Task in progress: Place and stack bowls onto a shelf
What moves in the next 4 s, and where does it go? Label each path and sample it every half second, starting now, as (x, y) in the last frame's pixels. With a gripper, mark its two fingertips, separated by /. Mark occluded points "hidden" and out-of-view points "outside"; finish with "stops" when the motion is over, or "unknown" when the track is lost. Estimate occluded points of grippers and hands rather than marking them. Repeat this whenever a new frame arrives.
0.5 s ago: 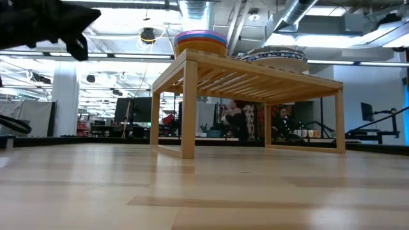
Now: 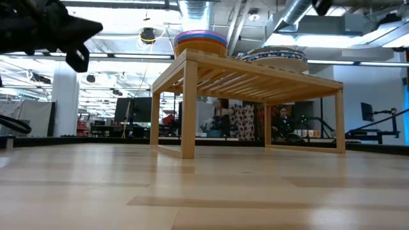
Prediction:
robot's left gripper: (100, 25)/(100, 25) (99, 58)/(99, 58) (99, 55)/(99, 55) (99, 55)/(99, 55) (99, 55)/(99, 55) (95, 54)/(95, 54) stops
robot's right gripper: outside outside (349, 1)/(349, 1) (332, 52)/(332, 52) (333, 54)/(330, 58) (333, 50)/(330, 54) stops

